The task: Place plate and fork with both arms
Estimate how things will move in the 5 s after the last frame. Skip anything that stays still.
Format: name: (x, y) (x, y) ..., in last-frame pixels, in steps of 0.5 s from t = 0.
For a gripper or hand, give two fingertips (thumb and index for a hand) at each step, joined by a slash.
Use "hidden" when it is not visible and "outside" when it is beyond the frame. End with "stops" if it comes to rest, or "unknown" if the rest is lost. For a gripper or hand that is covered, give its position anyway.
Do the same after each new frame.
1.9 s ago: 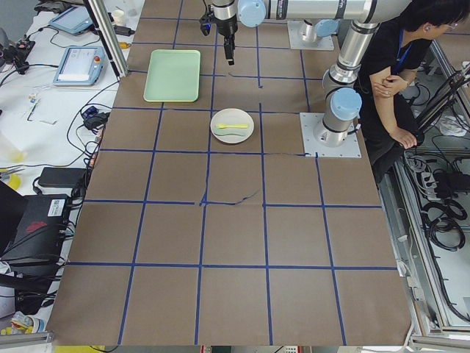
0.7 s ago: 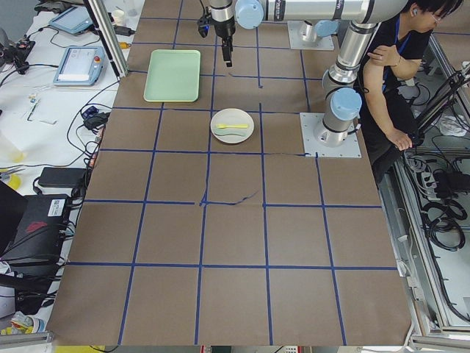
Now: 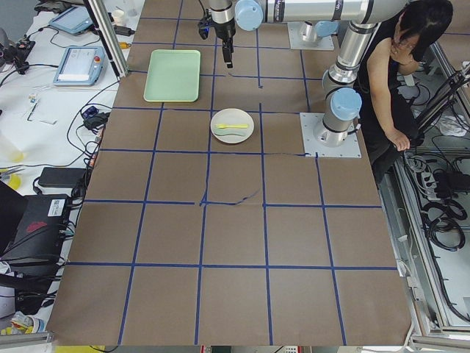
white round plate: (232, 126) (232, 126) (232, 126) (232, 126) (232, 126) (232, 125) (225, 117) (217, 109) (206, 92) (190, 70) (185, 69)
yellow plastic fork: (232, 126) (232, 126) (232, 126) (232, 126) (232, 126) (232, 125) (225, 117) (217, 109) hidden hidden hidden
left gripper: (230, 68)/(229, 65) (229, 93)/(228, 89) (227, 118)/(227, 113) (226, 143)/(226, 138) (229, 146)/(229, 141) (232, 147)/(232, 144) (224, 139)/(224, 136) (216, 131)/(216, 128) (204, 114)/(204, 111) (189, 90)/(189, 87) (182, 88)/(182, 85)
hand on the left: (397, 43)/(391, 46) (391, 51)/(384, 53) (386, 59)/(378, 60) (381, 67)/(371, 67) (381, 65)/(370, 65) (381, 62)/(370, 63) stops

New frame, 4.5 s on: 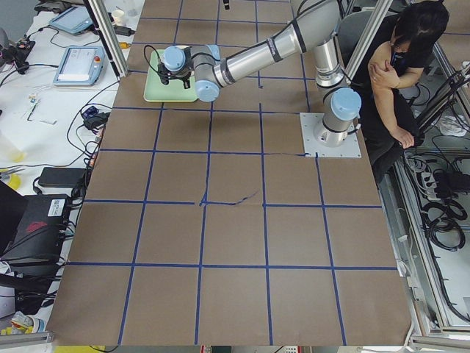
white round plate: (189, 68) (184, 69) (180, 70) stops
left gripper: (187, 88)/(187, 85) (182, 88)/(182, 85) (177, 88)/(177, 85) (173, 88)/(173, 84) (174, 92)/(174, 86) (179, 100)/(178, 95) (184, 108)/(182, 104) (186, 111)/(184, 107) stops
right gripper: (227, 10)/(226, 7) (226, 10)/(225, 7) (225, 11)/(224, 8) (218, 12)/(217, 8) (206, 19)/(206, 15) (196, 35)/(196, 31) (185, 51)/(185, 47) (182, 60)/(182, 56) (183, 66)/(183, 63) (184, 70)/(184, 68) (184, 70)/(184, 67)
hand on the right: (412, 138)/(410, 146) (412, 137)/(410, 146) (412, 137)/(410, 146) (412, 137)/(410, 146) (410, 137)/(409, 146) (407, 136)/(406, 145) (403, 134)/(404, 144) (403, 131)/(404, 142) (403, 127)/(404, 138) (403, 124)/(404, 135) (400, 123)/(400, 135)

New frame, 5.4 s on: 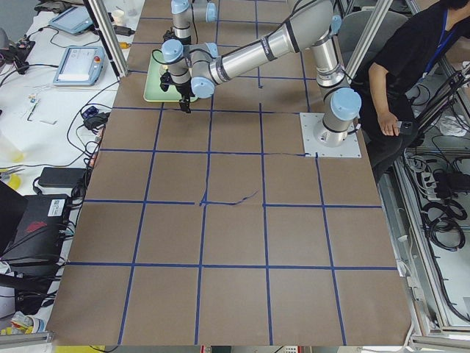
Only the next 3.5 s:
left gripper: (188, 113)/(187, 109) (188, 113)/(187, 109) (188, 113)/(187, 109) (188, 112)/(187, 108) (188, 111)/(187, 107) (193, 104)/(192, 99) (202, 91)/(201, 86) (211, 78)/(210, 73)
right gripper: (184, 69)/(184, 67) (182, 57)/(182, 55) (181, 46)/(181, 44) (183, 50)/(183, 48) (184, 55)/(184, 52) outside outside outside
hand on the right: (397, 123)/(397, 135) (399, 124)/(399, 136) (401, 127)/(400, 138) (404, 139)/(403, 150) (408, 152)/(405, 161) (411, 156)/(408, 165) (413, 155)/(410, 164) (415, 154)/(412, 164)

